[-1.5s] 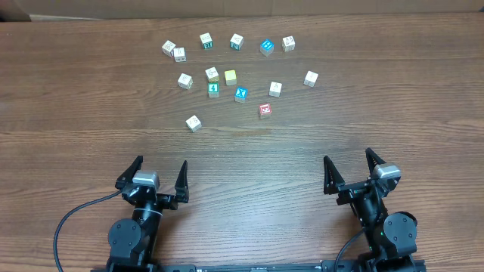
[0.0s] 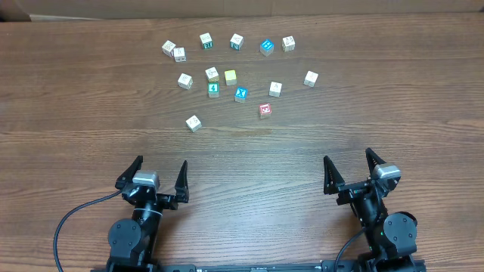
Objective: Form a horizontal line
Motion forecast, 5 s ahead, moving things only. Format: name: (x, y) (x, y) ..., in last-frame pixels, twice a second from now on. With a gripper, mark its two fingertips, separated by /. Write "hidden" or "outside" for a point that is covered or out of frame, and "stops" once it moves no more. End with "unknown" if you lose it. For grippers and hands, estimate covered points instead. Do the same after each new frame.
robot's left gripper: (142, 158)/(182, 162) (140, 155)/(180, 159) (137, 152)/(178, 157) (97, 122)/(151, 128) (91, 6)/(154, 11) outside (164, 52)/(164, 52) (172, 100)/(177, 99) (169, 117)/(190, 116) (176, 123)/(199, 118) (182, 124)/(199, 118)

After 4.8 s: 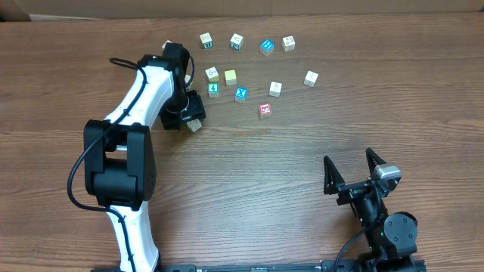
white picture block: (194, 124) (196, 125) (199, 130) (201, 136) (205, 139) (210, 141) (209, 142) (209, 148) stops
robot's left gripper: (180, 127)/(200, 120) (188, 123)/(201, 118) (191, 124)/(201, 121) (191, 135)/(202, 133) (204, 141)/(215, 140) (203, 138)/(216, 137) (205, 138)/(213, 137) (204, 147)/(213, 146) (203, 148)/(214, 148) (197, 148)/(220, 146) (200, 146)/(219, 145)

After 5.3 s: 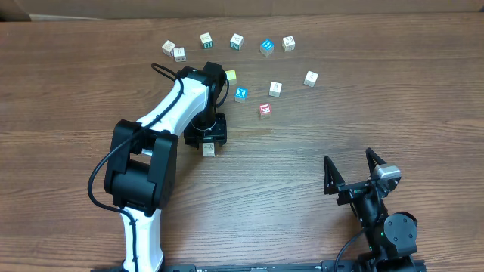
blue X block: (240, 94) (240, 94) (240, 94) (240, 94) (240, 94) (240, 96) (239, 97) (238, 100) (236, 104) (235, 105) (218, 102)
robot's left gripper: (199, 146)/(220, 145) (197, 144)/(219, 143) (193, 70)/(216, 66) (223, 58)/(236, 57) (228, 81)/(243, 82) (233, 88)/(249, 90) (234, 91)/(246, 93) (232, 98)/(243, 99) (232, 100)/(242, 102) (233, 101)/(239, 102) (217, 99)/(223, 99)

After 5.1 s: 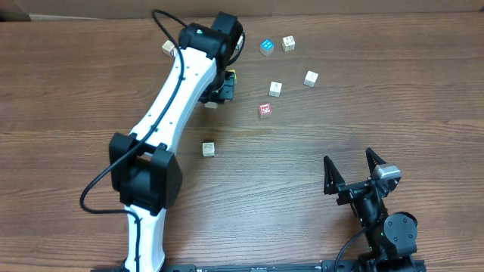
blue X block: (212, 101) (195, 114) (187, 122) (177, 146) (179, 145) (181, 144) hidden hidden hidden hidden hidden
robot's left gripper: (207, 99)/(214, 100) (184, 117)/(192, 118) (184, 121)/(191, 122) (173, 144)/(180, 144) (176, 147)/(183, 146) (174, 139)/(180, 138) (168, 133)/(174, 131) (172, 139)/(179, 137) (183, 142)/(189, 141) (186, 146)/(192, 145) (182, 149)/(194, 148)

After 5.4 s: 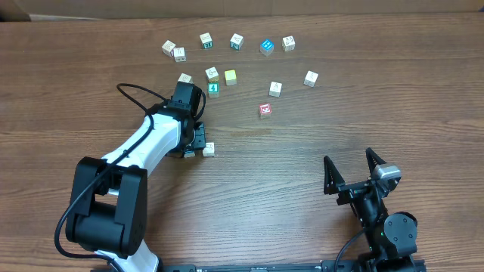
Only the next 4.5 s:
robot's left gripper: (182, 144)/(197, 142) (174, 137)/(188, 135) (173, 139)/(173, 139) (178, 142)/(178, 142) (179, 144)/(179, 144) (180, 143)/(180, 143) (181, 145)/(181, 145) (182, 145)/(182, 145) (184, 148)/(184, 148) (187, 149)/(187, 149)

